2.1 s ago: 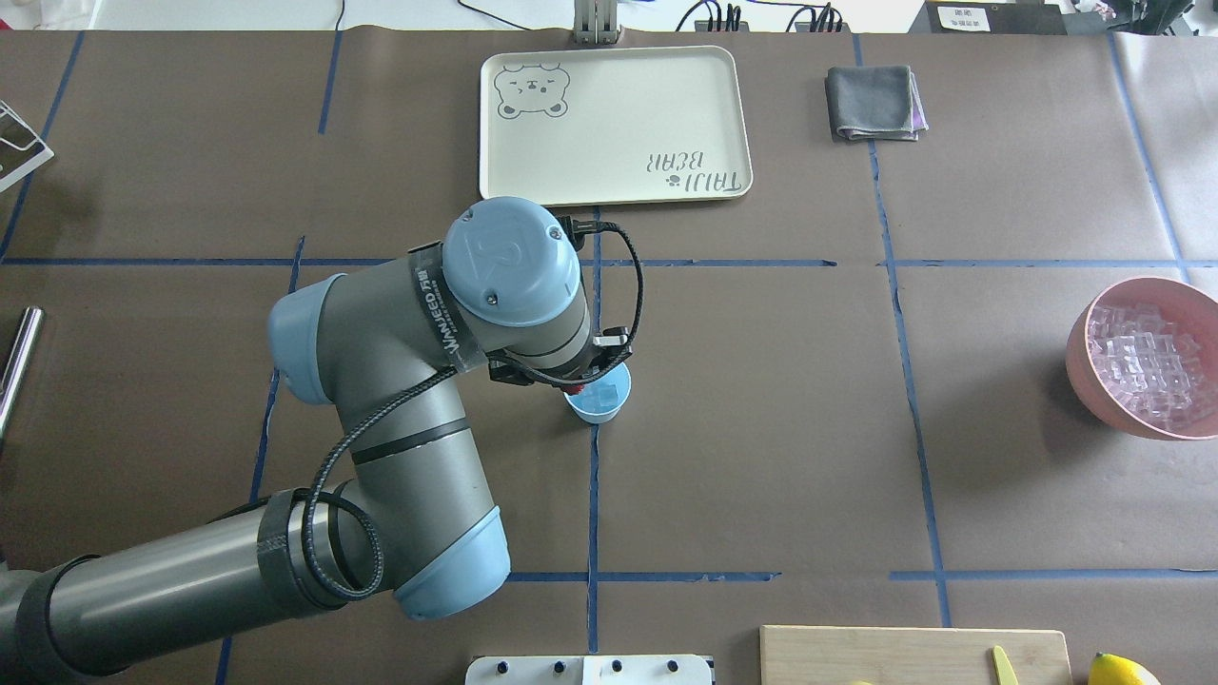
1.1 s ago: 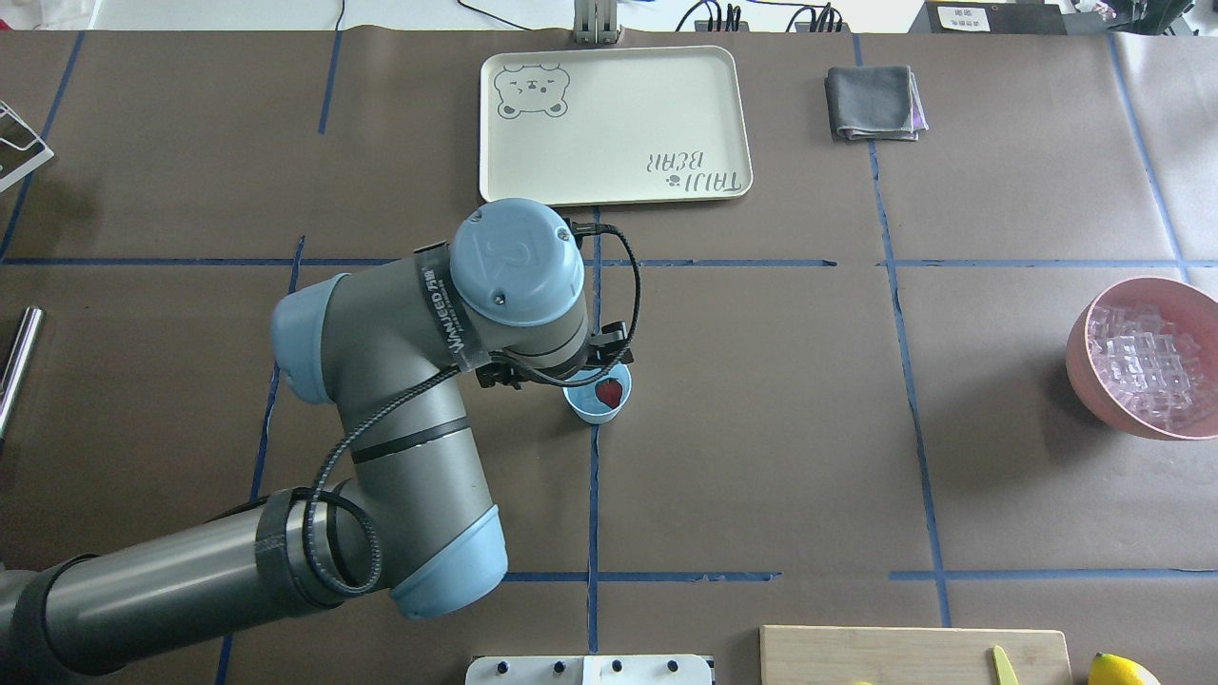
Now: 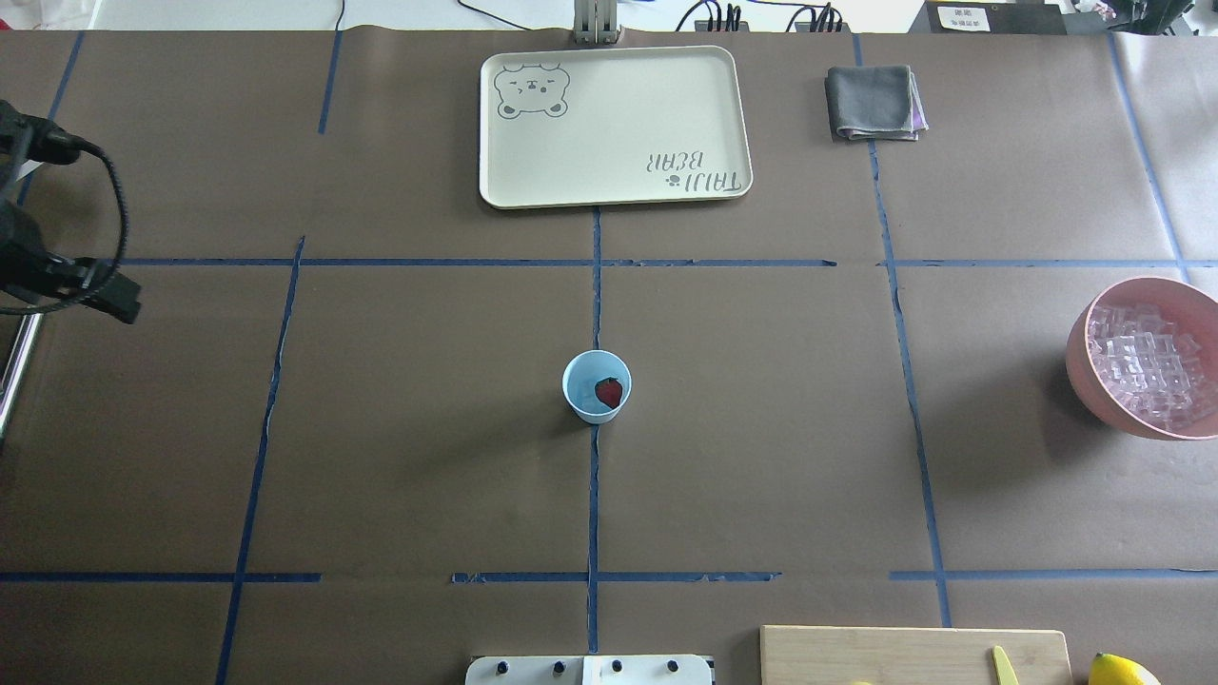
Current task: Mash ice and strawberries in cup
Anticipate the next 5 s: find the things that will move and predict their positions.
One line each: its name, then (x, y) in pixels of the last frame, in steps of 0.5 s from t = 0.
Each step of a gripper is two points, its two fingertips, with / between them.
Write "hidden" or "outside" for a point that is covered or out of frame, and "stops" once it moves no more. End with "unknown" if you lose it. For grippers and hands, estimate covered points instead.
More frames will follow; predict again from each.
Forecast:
steel muddler with black tip: (13, 375) (13, 375) (13, 375) (13, 375) (13, 375) (13, 375) (15, 374) (26, 364) (100, 288) (174, 212) (311, 184)
robot's left gripper: (43, 297)/(132, 315) outside outside outside outside/(32, 343) outside/(51, 351) (9, 345)/(50, 351) (28, 343)/(47, 346) (95, 275)/(111, 282) (198, 171)/(211, 184) (338, 138)/(348, 155)

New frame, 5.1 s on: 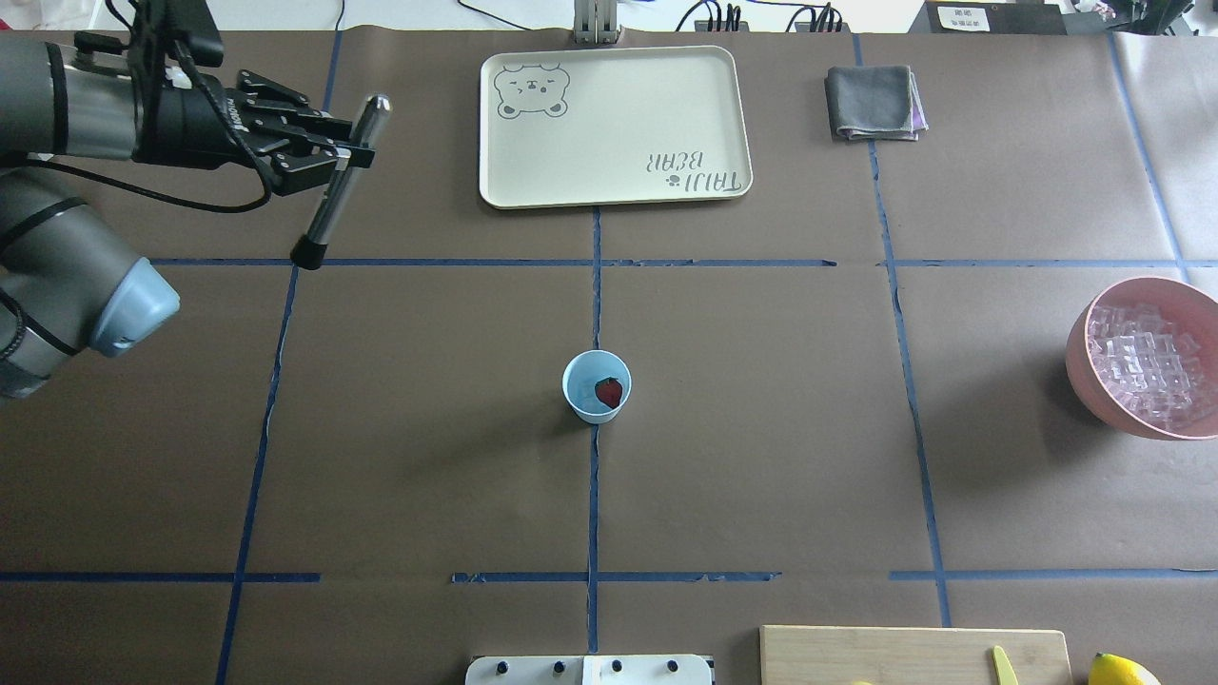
steel muddler with black tip: (341, 183) (453, 210) (505, 250) (551, 291) (597, 331) (597, 338) (590, 340) (595, 318) (593, 285) (532, 278) (418, 308)
robot's left gripper: (368, 140)/(378, 158) (557, 189)/(568, 212) (618, 211)/(631, 235) (635, 302)/(648, 326) (612, 300)/(624, 323) (600, 297)/(612, 320) (592, 313)/(604, 335) (598, 276)/(611, 300) (606, 245)/(621, 266) (558, 230)/(576, 251) (464, 262)/(479, 283)

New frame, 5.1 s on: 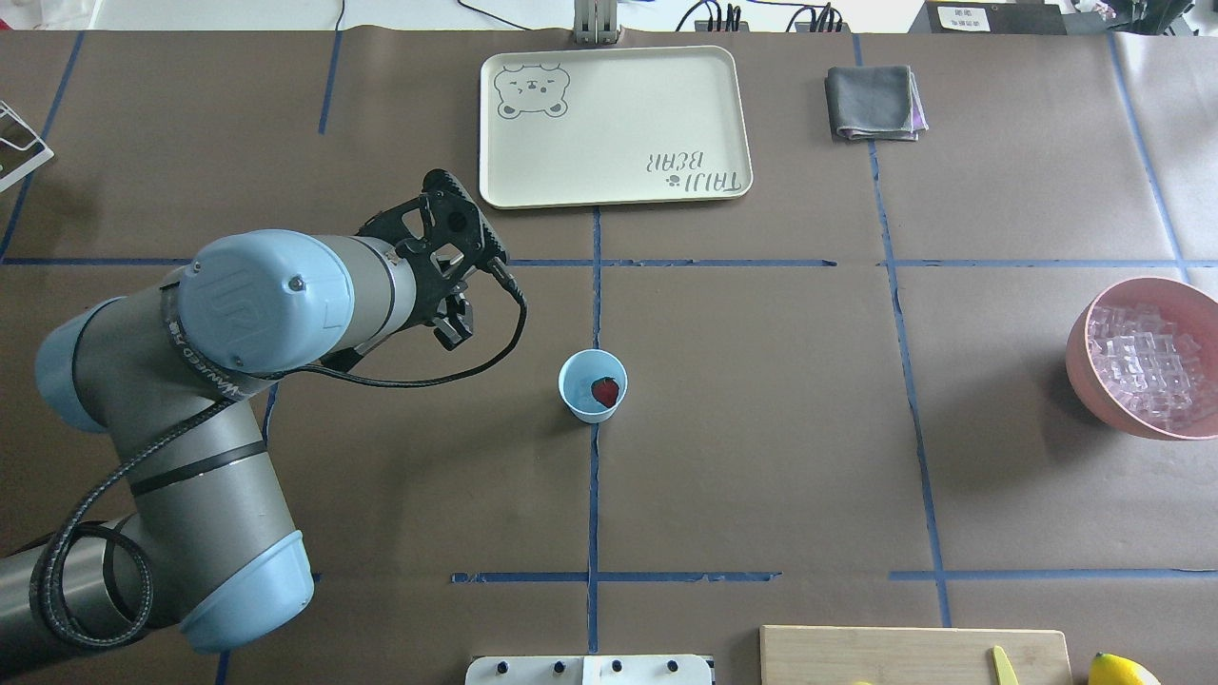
steel muddler with black tip: (396, 314) (245, 283) (130, 294) (50, 327) (20, 351) (1, 367) stops
robot's left gripper: (442, 265)/(458, 285) (275, 232)/(293, 249) (138, 238)/(165, 240) (47, 285)/(73, 286) (8, 321)/(32, 323) outside/(19, 342) outside/(27, 343) outside/(38, 333) outside outside outside

